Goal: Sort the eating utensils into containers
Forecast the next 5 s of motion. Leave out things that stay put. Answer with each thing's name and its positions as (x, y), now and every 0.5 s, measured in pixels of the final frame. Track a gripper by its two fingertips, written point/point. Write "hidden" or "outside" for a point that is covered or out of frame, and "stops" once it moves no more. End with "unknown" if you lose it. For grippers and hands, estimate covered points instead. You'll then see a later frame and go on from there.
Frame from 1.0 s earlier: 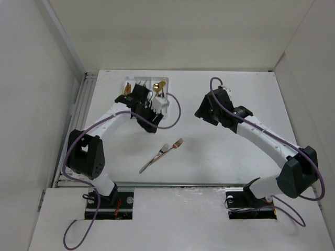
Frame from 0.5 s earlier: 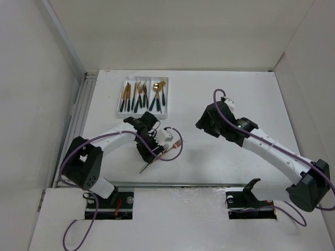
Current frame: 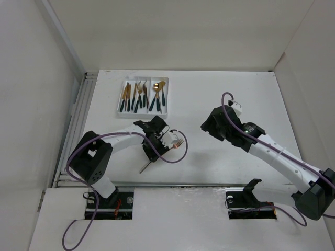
silver fork: (154, 158) (153, 157) (150, 155) (147, 153) (147, 145) (152, 123) (146, 89) (143, 94) (142, 98) stops
robot's left gripper: (152, 155)/(155, 161) (152, 157)/(153, 158) (151, 155)/(151, 157) (146, 151)/(148, 154) (144, 150)/(145, 151) (151, 123)/(152, 124) (143, 82)/(144, 82) (142, 91)/(145, 91) (137, 88)/(149, 91) (151, 149)/(156, 161) (159, 149)/(163, 159)
robot's right gripper: (202, 126)/(211, 131) (204, 126)/(213, 132) (204, 126)/(213, 132) (204, 127)/(213, 132) (204, 127)/(213, 132) (202, 124)/(212, 128) (202, 108)/(211, 113) (204, 105)/(214, 110) (204, 107)/(214, 112) (207, 125)/(218, 131) (214, 125)/(224, 132)

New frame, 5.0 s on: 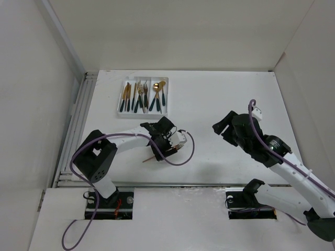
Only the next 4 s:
copper fork: (164, 153) (165, 151) (165, 144) (159, 109) (149, 92) (145, 95) stops
robot's left gripper: (159, 149)/(163, 159) (163, 151)/(164, 152) (163, 147)/(164, 148) (154, 90)/(155, 91) (148, 89)/(149, 90) (145, 97)/(146, 97) (141, 97)/(147, 97) (105, 61)/(118, 59) (59, 94)/(74, 89)
robot's right gripper: (214, 125)/(224, 132) (215, 126)/(226, 133) (215, 125)/(225, 132) (211, 105)/(223, 112) (210, 96)/(222, 102) (211, 98)/(223, 104) (216, 97)/(227, 104) (224, 94)/(239, 102) (249, 88)/(267, 100)

